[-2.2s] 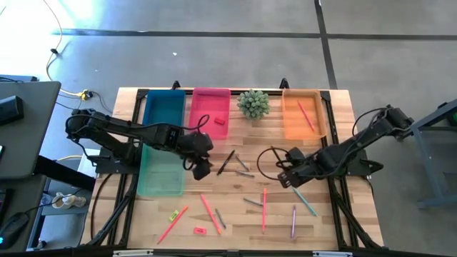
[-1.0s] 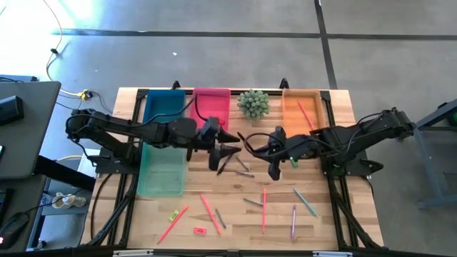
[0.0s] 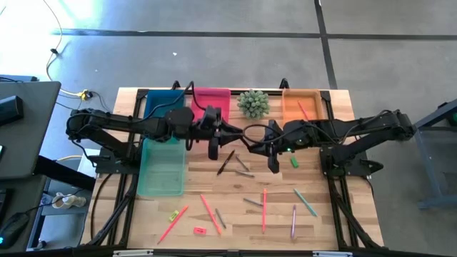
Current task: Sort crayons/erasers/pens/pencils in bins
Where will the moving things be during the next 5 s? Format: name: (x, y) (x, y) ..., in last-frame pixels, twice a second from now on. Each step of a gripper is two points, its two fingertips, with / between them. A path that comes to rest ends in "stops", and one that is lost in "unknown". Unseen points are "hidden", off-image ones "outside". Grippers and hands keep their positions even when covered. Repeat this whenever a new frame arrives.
black pen: (243, 141) (243, 141) (228, 144) hidden (168, 166) (163, 169) stops
robot's left gripper: (243, 131)/(243, 134) (243, 133)/(243, 134) (232, 139)/(233, 140) (200, 145)/(201, 145) (176, 154)/(176, 154) (166, 162)/(166, 162) (161, 162)/(164, 163) (160, 163)/(166, 166) (172, 156)/(177, 159) (173, 149)/(177, 154) (166, 145)/(170, 150)
robot's right gripper: (250, 150)/(250, 149) (250, 151)/(250, 149) (251, 153)/(253, 144) (254, 152)/(256, 143) (255, 147)/(258, 139) (258, 148)/(261, 140) (266, 150)/(270, 143) (269, 155)/(275, 150) (263, 164)/(269, 160) (253, 170)/(257, 167) (252, 179)/(259, 176)

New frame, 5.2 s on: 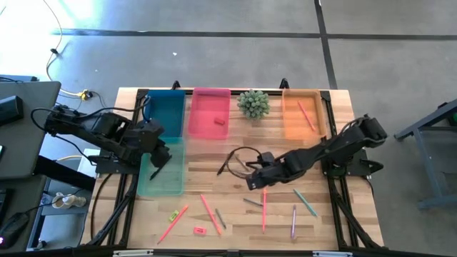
pink pencil: (264, 211) (264, 211) (264, 211) (267, 211) (271, 211) (271, 212) hidden hidden (308, 118) (309, 104) (307, 107)
robot's right gripper: (255, 182)/(263, 180) (259, 187)/(268, 185) (261, 192)/(270, 190) (265, 192)/(268, 191) (267, 192)/(268, 192) (262, 186)/(263, 186) (271, 157)/(271, 157) (287, 123)/(288, 123) (303, 94)/(304, 93) (298, 86)/(298, 86) (295, 94)/(295, 94)

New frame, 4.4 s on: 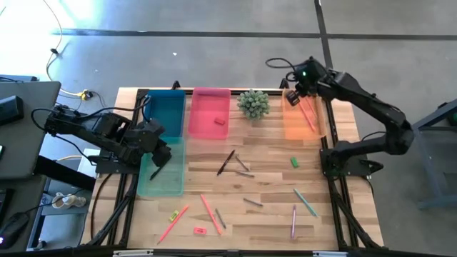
pink pencil: (309, 104) (307, 105) (305, 110) (304, 111) stops
robot's left gripper: (167, 145)/(171, 149) (169, 144)/(173, 148) (170, 143)/(174, 147) (172, 145)/(177, 149) (181, 149)/(185, 153) (186, 159)/(190, 163) (184, 175)/(188, 179) (176, 191)/(180, 195) (164, 209)/(168, 214) (163, 211)/(168, 215) (166, 211)/(173, 217)
robot's right gripper: (298, 86)/(299, 85) (296, 92)/(296, 92) (293, 100)/(294, 100) (291, 100)/(291, 100) (293, 98)/(294, 97) (292, 99)/(295, 97) (293, 95)/(298, 92) (293, 89)/(298, 87) (290, 98)/(295, 96) (284, 105)/(289, 103) (282, 108)/(287, 106)

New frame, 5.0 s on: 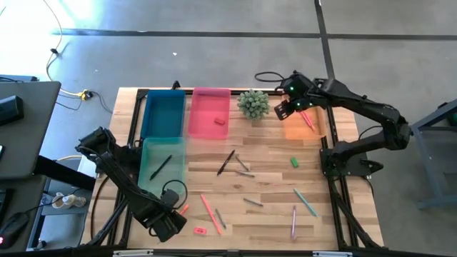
yellow-green eraser: hidden hidden hidden hidden hidden hidden hidden (187, 186) (200, 145) (203, 117) (203, 108)
robot's left gripper: (166, 211)/(173, 217) (168, 211)/(174, 216) (169, 214)/(175, 219) (170, 215)/(175, 219) (172, 217)/(173, 218) (173, 220)/(173, 220) (172, 218)/(172, 218) (190, 187)/(190, 187) (202, 145)/(202, 145) (203, 114)/(203, 114) (205, 111)/(205, 111)
robot's right gripper: (282, 108)/(287, 106) (281, 110)/(286, 107) (282, 109)/(286, 107) (282, 110)/(286, 107) (283, 111)/(288, 108) (284, 111)/(289, 108) (285, 109)/(289, 106) (285, 108)/(290, 105) (282, 106)/(287, 102) (278, 103)/(282, 99) (276, 101)/(281, 98)

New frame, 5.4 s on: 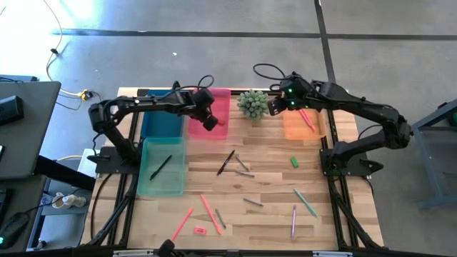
yellow-green eraser: hidden (208, 113) hidden hidden (213, 104) (215, 124) (216, 133) stops
robot's left gripper: (206, 115)/(207, 116) (205, 116)/(210, 121) (206, 111)/(209, 119) (209, 101)/(211, 110) (212, 102)/(213, 111) (213, 99)/(214, 108) (202, 105)/(204, 114) (185, 110)/(189, 118) (181, 127)/(184, 135) (185, 135)/(187, 143) (186, 134)/(188, 143)
robot's right gripper: (273, 103)/(278, 101) (264, 115)/(269, 113) (239, 108)/(244, 106) (219, 100)/(223, 99) (217, 98)/(221, 97) (216, 100)/(219, 99) (220, 108)/(224, 106) (226, 133)/(229, 129) (239, 158)/(241, 153) (248, 173)/(249, 167) (250, 177)/(251, 171)

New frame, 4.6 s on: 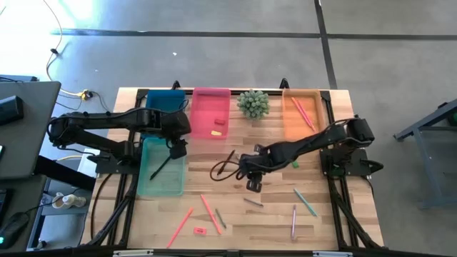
gray crayon: (245, 174) hidden hidden hidden hidden hidden (224, 160) (212, 150) (208, 143) (205, 138) (205, 138)
robot's left gripper: (186, 135)/(187, 143) (186, 134)/(188, 143) (186, 134)/(188, 143) (186, 134)/(188, 143) (182, 136)/(184, 145) (182, 136)/(183, 145) (191, 140)/(191, 149) (199, 142)/(198, 151) (203, 135)/(202, 144) (208, 134)/(207, 141) (208, 137)/(207, 138)
robot's right gripper: (248, 174)/(250, 169) (250, 177)/(251, 172) (251, 180)/(252, 174) (252, 177)/(252, 176) (252, 177)/(252, 177) (246, 179)/(246, 179) (229, 165)/(229, 165) (215, 154)/(215, 154) (208, 144)/(208, 144) stops

